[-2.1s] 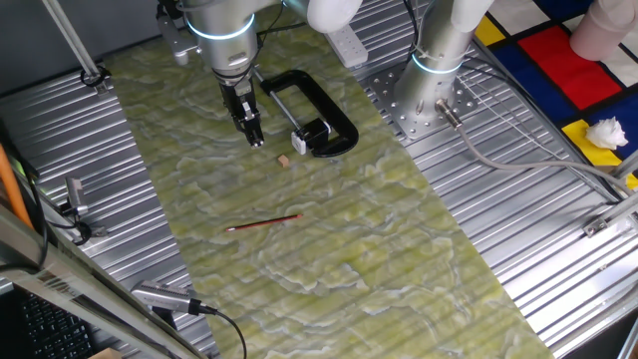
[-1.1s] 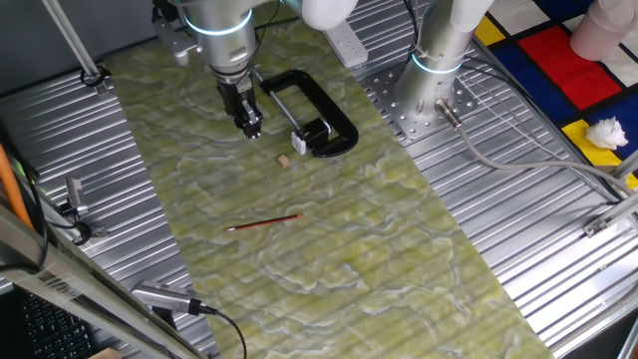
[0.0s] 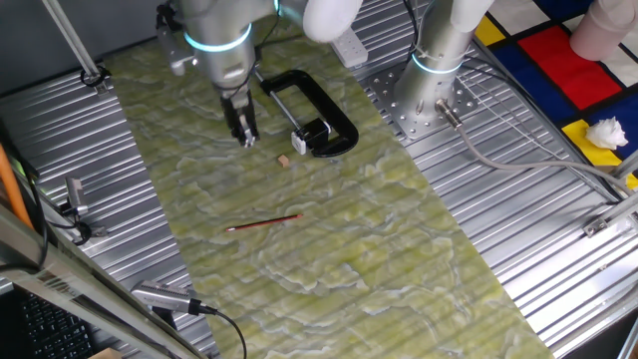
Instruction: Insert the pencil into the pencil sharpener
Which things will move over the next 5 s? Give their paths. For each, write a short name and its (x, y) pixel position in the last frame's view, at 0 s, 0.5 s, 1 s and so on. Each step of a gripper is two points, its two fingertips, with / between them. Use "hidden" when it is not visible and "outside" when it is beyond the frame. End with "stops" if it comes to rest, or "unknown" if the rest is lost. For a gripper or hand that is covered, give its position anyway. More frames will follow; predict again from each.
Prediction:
gripper: (247, 147)/(247, 147) (241, 175)/(241, 175) (243, 177)/(243, 177) (242, 178)/(242, 178) (242, 178)/(242, 178) (243, 179)/(243, 179) (248, 199)/(246, 191) (254, 209)/(252, 202) (258, 216)/(256, 209) stops

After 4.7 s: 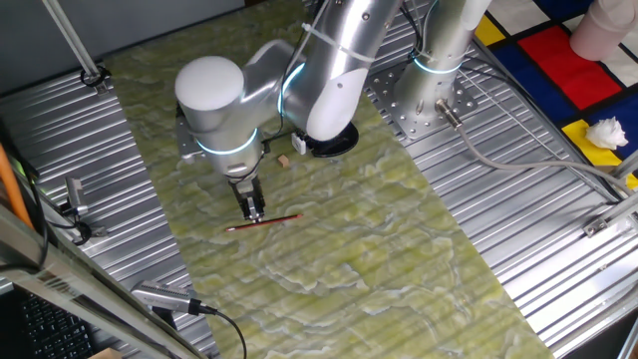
red and black pencil: (264, 222) (264, 222) (264, 222) (264, 222) (264, 222) (264, 222) (264, 222) (264, 220) (261, 215) (258, 205) (257, 188)
gripper: (259, 218)/(257, 210) (258, 219)/(257, 212) (259, 219)/(257, 212) (257, 224)/(255, 217) (258, 227)/(256, 220) (258, 228)/(256, 221) (258, 229)/(256, 222) (257, 226)/(257, 224) (255, 225)/(255, 223) (250, 212)/(249, 211) (246, 192)/(245, 190)

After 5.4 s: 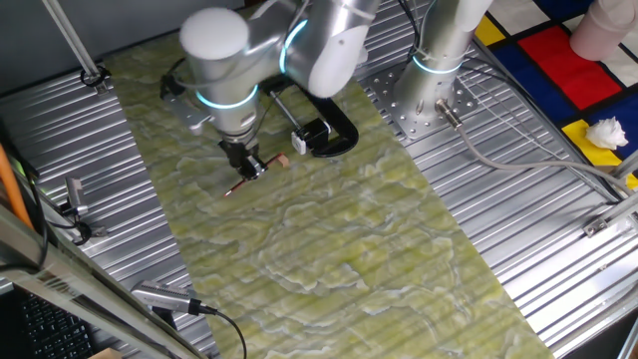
red and black pencil: (255, 174) (259, 170) (262, 166) (263, 166) (265, 166) (269, 164) (273, 162) (277, 160) (281, 158) stops
gripper: (250, 179)/(248, 178) (255, 172)/(254, 171) (257, 171)/(256, 170) (258, 171)/(256, 170) (261, 170)/(260, 169) (265, 169)/(264, 168) (270, 166)/(268, 165) (273, 165)/(272, 164) (277, 163)/(276, 161) stops

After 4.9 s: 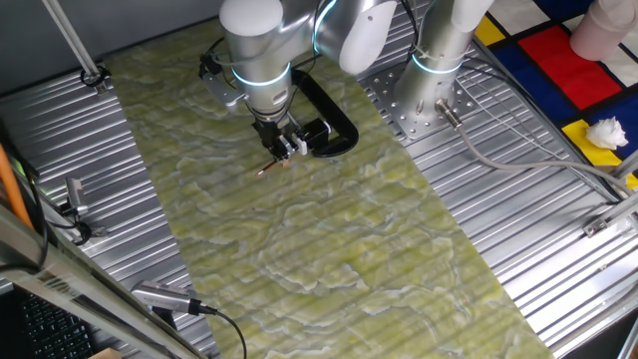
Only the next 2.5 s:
gripper: (280, 160)/(279, 159) (281, 160)/(280, 159) (283, 162)/(279, 157) (281, 163)/(275, 158) (265, 186)/(264, 184) (260, 214)/(260, 214)

